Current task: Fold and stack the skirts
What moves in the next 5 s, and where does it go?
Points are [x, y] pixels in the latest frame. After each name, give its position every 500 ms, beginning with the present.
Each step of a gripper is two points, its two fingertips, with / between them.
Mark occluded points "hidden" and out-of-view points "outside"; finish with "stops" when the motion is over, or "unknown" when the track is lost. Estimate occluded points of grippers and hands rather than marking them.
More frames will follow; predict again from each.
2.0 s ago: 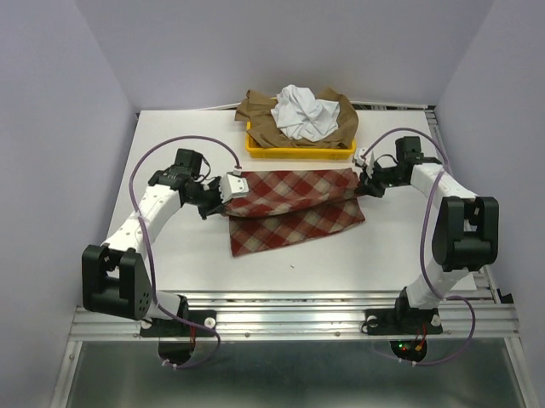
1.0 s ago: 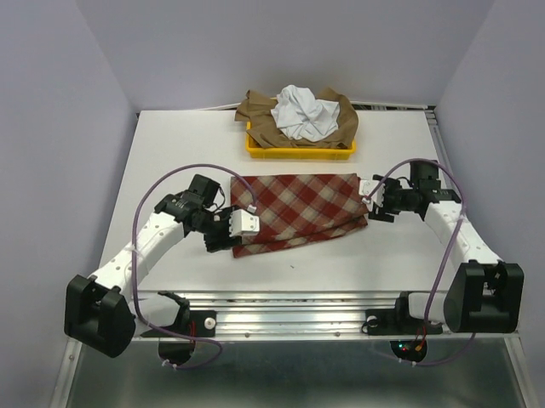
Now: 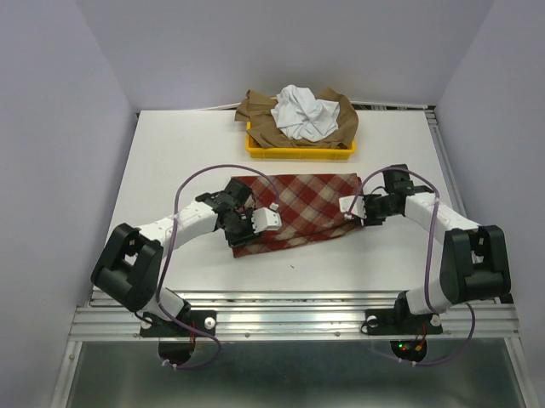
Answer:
red plaid skirt: [294, 211] [294, 211] [294, 213] [295, 216] [295, 219] [296, 219] [296, 221] [287, 222] [290, 223] [291, 216] [291, 214]
robot's left gripper: [243, 234]/[244, 245] [242, 241]/[242, 241] [246, 225]/[246, 225] [239, 250]/[239, 262] [246, 228]/[249, 241] [251, 234]/[254, 241] [247, 226]/[250, 229] [257, 183]/[262, 188] [249, 197]/[255, 203] [259, 191]/[264, 195] [244, 178]/[254, 193]
robot's right gripper: [359, 220]/[357, 208] [357, 215]/[356, 215] [359, 203]/[359, 203] [363, 236]/[358, 218] [361, 197]/[362, 177] [339, 195]/[341, 182] [345, 225]/[344, 213] [307, 263]/[305, 252] [307, 230]/[309, 223] [307, 256]/[310, 254] [311, 231]/[321, 229]

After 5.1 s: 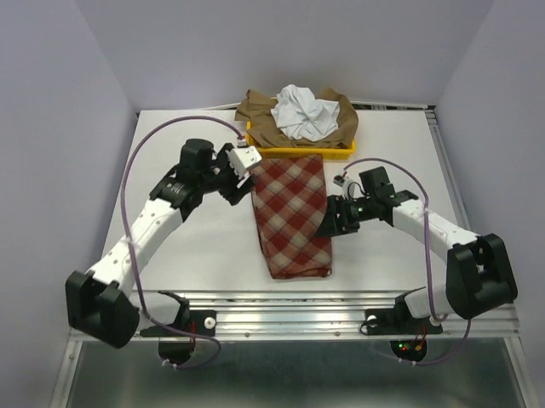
red plaid skirt: [291, 214] [291, 214] [291, 214] [291, 211] [291, 213] [291, 218] [292, 226] [293, 240] [294, 240] [291, 233] [288, 221]
robot's left gripper: [239, 169]/[252, 190] [253, 206]/[260, 234] [281, 260]/[277, 287] [291, 257]/[287, 280] [289, 260]/[286, 281] [290, 267]/[289, 270] [290, 278]/[289, 281] [287, 294]/[286, 298] [293, 269]/[293, 272] [289, 226]/[289, 228] [282, 192]/[282, 194]
robot's right gripper: [316, 236]/[327, 236] [320, 259]/[334, 269] [324, 263]/[326, 264] [320, 252]/[320, 252] [318, 246]/[318, 246] [318, 243]/[321, 248] [328, 199]/[342, 203] [303, 174]/[312, 169] [295, 199]/[298, 195] [294, 213]/[295, 210] [294, 214]/[295, 211]

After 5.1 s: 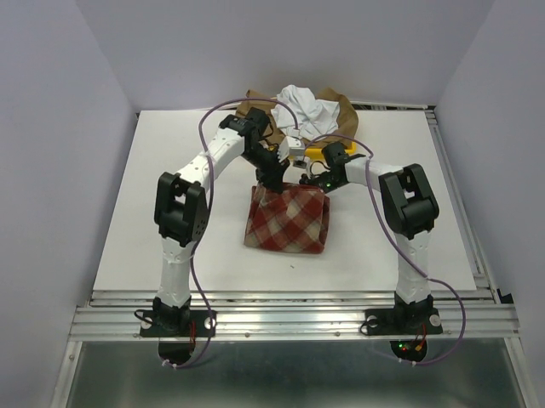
red plaid skirt: [288, 218] [288, 223] [287, 218] [287, 215] [286, 215] [286, 214] [287, 216] [287, 218] [288, 219] [291, 219] [308, 223]
robot's left gripper: [282, 190]/[283, 192] [278, 203]/[278, 204] [276, 205]/[276, 207] [279, 181]/[280, 183] [278, 177]/[281, 186] [256, 147]/[264, 159] [272, 172]/[279, 176] [278, 184]/[285, 184] [241, 141]/[264, 150] [185, 132]/[217, 139] [189, 156]/[219, 166]
robot's right gripper: [294, 214]/[295, 211] [291, 187]/[295, 182] [297, 185]/[300, 182] [293, 196]/[294, 195] [294, 196]/[296, 192] [327, 164]/[337, 158] [297, 194]/[303, 193] [295, 231]/[302, 233] [302, 208]/[314, 205] [280, 213]/[298, 207] [313, 238]/[328, 222]

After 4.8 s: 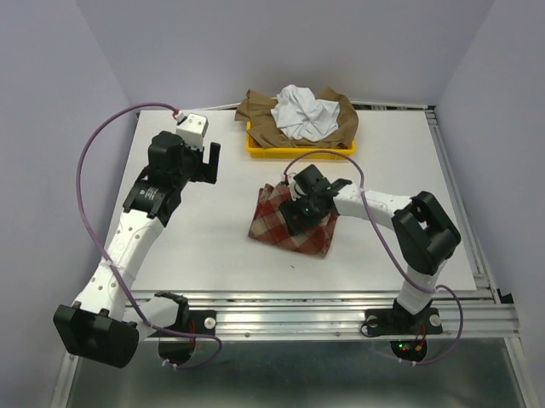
red plaid skirt: [294, 220] [330, 227] [337, 229] [360, 211] [389, 189] [394, 150] [394, 136] stops
robot's left gripper: [184, 155]/[215, 163] [194, 156]/[222, 169] [194, 156]/[223, 168] [198, 160]/[226, 170] [203, 159]/[230, 170] [212, 164]/[237, 175] [213, 165]/[237, 175] [193, 153]/[220, 164] [196, 174]/[221, 191] [191, 178]/[216, 195] [195, 186]/[220, 201]
robot's right gripper: [294, 232]/[311, 221] [357, 232]/[369, 210] [340, 220]/[362, 210] [335, 231]/[358, 224] [386, 201]/[411, 200] [387, 155]/[410, 152] [388, 141]/[411, 138] [406, 108]/[436, 103] [356, 149]/[378, 143] [317, 146]/[336, 142] [308, 121]/[326, 115]

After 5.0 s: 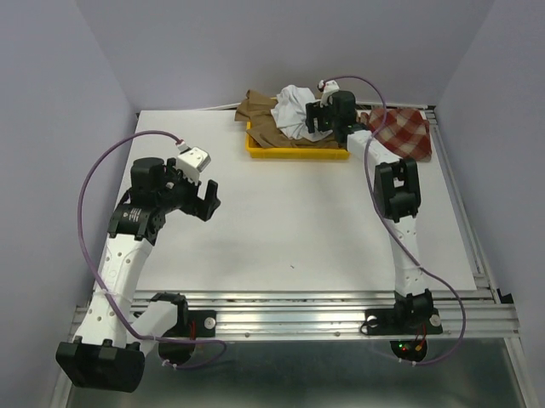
white skirt: [304, 114] [302, 113] [304, 144] [319, 217] [326, 258] [331, 262] [331, 263] [331, 263] [322, 257] [314, 252] [308, 248]
robot's left gripper: [195, 186]/[220, 201] [195, 183]/[220, 198] [198, 166]/[222, 179] [207, 184]/[225, 206] [250, 203]/[256, 227] [292, 205]/[294, 223] [317, 212]/[316, 230] [317, 231]/[317, 239] [298, 222]/[298, 222] [271, 218]/[271, 218] [269, 216]/[269, 216]
robot's right gripper: [308, 121]/[326, 115] [317, 117]/[317, 117] [327, 66]/[328, 66] [335, 206]/[336, 206] [360, 228]/[360, 228] [373, 249]/[373, 249] [375, 256]/[375, 256] [376, 254]/[376, 254] [370, 246]/[370, 246] [361, 214]/[374, 196] [369, 218]/[375, 210]

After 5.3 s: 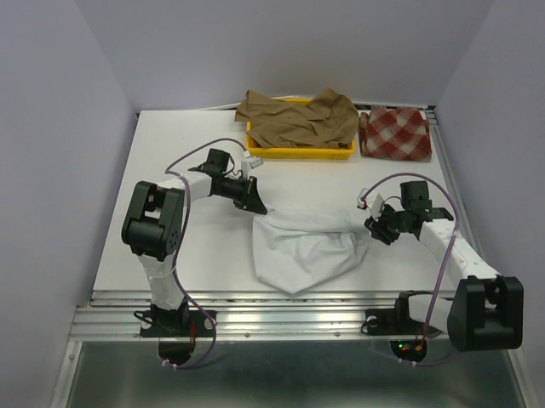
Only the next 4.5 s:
white skirt: [305, 246] [305, 246] [307, 226] [313, 225] [318, 224] [318, 224] [311, 228] [290, 232] [275, 228] [275, 228]
robot's left gripper: [267, 212]/[267, 212] [266, 211]/[266, 211] [255, 187]/[255, 187] [238, 161]/[238, 161] [225, 219]/[229, 238] [264, 225]/[266, 238] [268, 238]/[269, 243] [234, 214]/[238, 225] [281, 236]/[276, 254] [290, 279]/[280, 293]
robot's right gripper: [371, 235]/[376, 227] [362, 234]/[364, 229] [367, 197]/[367, 197] [382, 149]/[382, 149] [381, 258]/[386, 230] [367, 224]/[371, 214] [360, 225]/[363, 219] [345, 233]/[349, 224] [354, 220]/[361, 211] [339, 227]/[346, 222]

